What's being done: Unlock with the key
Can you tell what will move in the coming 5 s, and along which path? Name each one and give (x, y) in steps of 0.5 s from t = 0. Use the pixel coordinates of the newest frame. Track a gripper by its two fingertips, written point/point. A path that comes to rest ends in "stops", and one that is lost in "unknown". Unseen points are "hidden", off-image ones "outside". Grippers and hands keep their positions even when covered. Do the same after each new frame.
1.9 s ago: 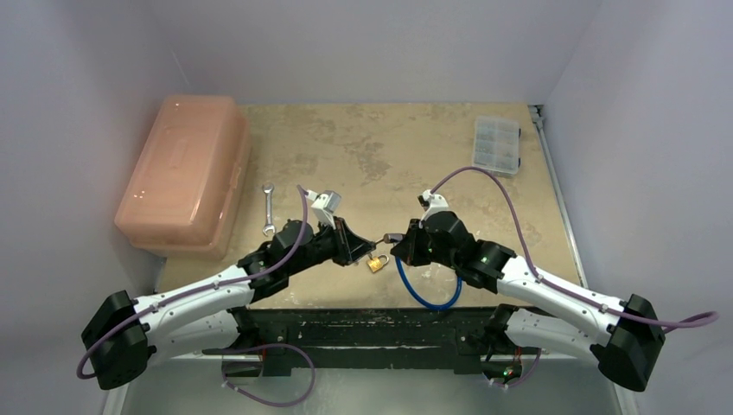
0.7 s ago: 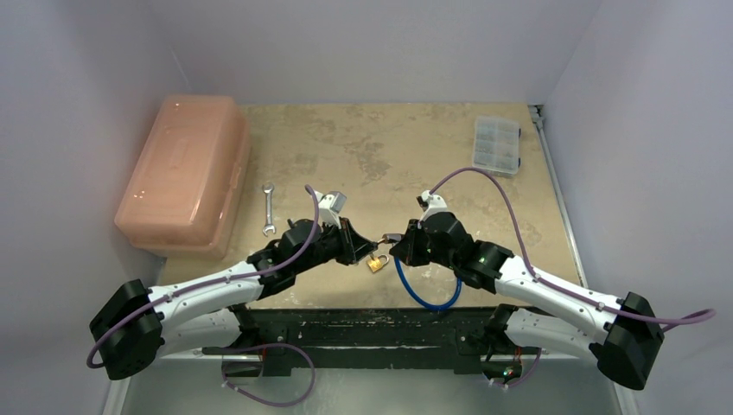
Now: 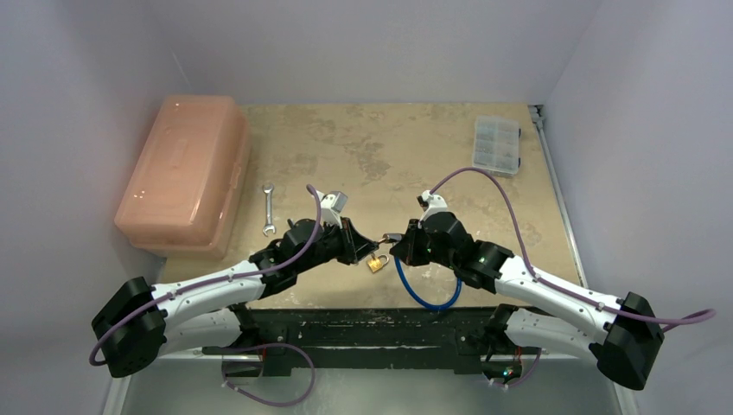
small silver key: (378, 242) (378, 242) (378, 242) (378, 242) (377, 242) (377, 243) (376, 246) (372, 250) (369, 255) stops
robot's left gripper: (376, 244)/(377, 245) (376, 244)/(377, 245) (376, 243)/(378, 243) (375, 243)/(377, 243) (376, 244)/(378, 244) (375, 245)/(377, 245) (375, 247)/(377, 248) (369, 252)/(371, 252) stops
robot's right gripper: (393, 250)/(394, 250) (393, 250)/(393, 250) (393, 250)/(393, 250) (393, 250)/(393, 250) (392, 251)/(393, 251) (392, 252)/(393, 252) (392, 254)/(393, 254) (390, 256)/(391, 256) (386, 264)/(387, 263) stops

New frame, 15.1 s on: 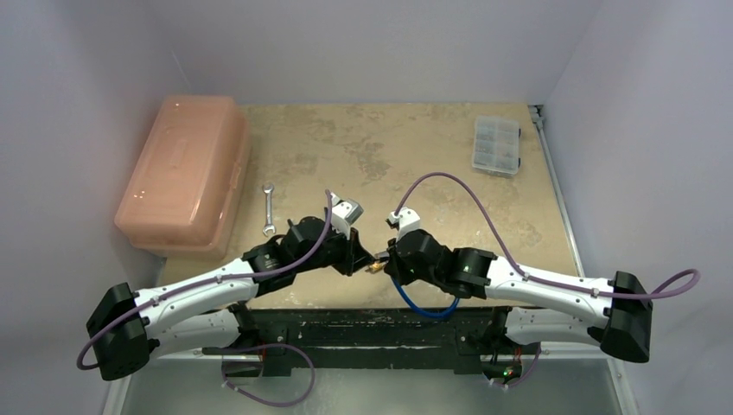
blue cable lock: (420, 283) (423, 283) (427, 278) (430, 276) (434, 277) (419, 280) (404, 281) stops
robot's left gripper: (372, 257)/(373, 258) (377, 260)/(378, 262) (379, 255)/(381, 256) (383, 256)/(384, 258) (381, 260)/(382, 262) (359, 253)/(367, 268) (348, 255)/(362, 275) (346, 252)/(361, 261) (359, 257)/(372, 262) (357, 238)/(372, 241) (369, 249)/(375, 250)

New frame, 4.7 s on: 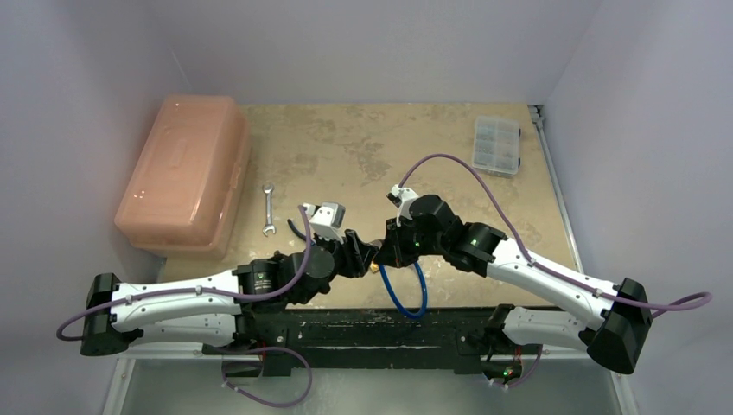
robot's left gripper: (363, 243)/(377, 246) (371, 248)/(373, 249) (369, 250)/(371, 251) (368, 257)/(369, 259) (372, 255)/(373, 258) (371, 258)/(370, 260) (365, 255)/(364, 263) (355, 237)/(360, 276) (356, 247)/(373, 281) (366, 248)/(381, 273) (371, 249)/(384, 268)

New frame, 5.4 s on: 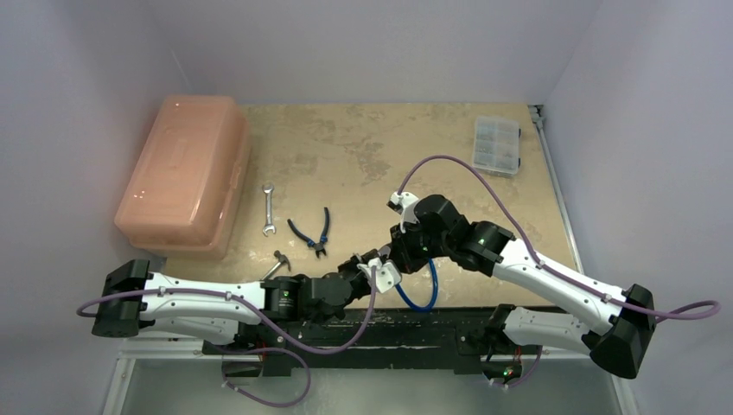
blue cable lock: (410, 274) (407, 272) (405, 264) (407, 252) (409, 239) (409, 218) (409, 199) (408, 206) stops
small silver key: (376, 256) (368, 252) (362, 250) hidden hidden hidden hidden (338, 154) stops
robot's left gripper: (378, 253)/(382, 259) (367, 248)/(373, 255) (361, 248)/(367, 254) (358, 244)/(365, 249) (356, 227)/(363, 231) (358, 201)/(365, 203) (355, 197)/(371, 202) (345, 192)/(374, 201) (328, 186)/(361, 195) (293, 177)/(329, 186) (277, 197)/(310, 205)
robot's right gripper: (386, 267)/(387, 266) (386, 271)/(387, 270) (388, 270)/(389, 269) (386, 258)/(387, 258) (387, 245)/(388, 244) (388, 212)/(389, 211) (381, 211)/(397, 207) (380, 203)/(406, 198) (384, 207)/(411, 202) (372, 244)/(396, 233) (353, 270)/(374, 258)

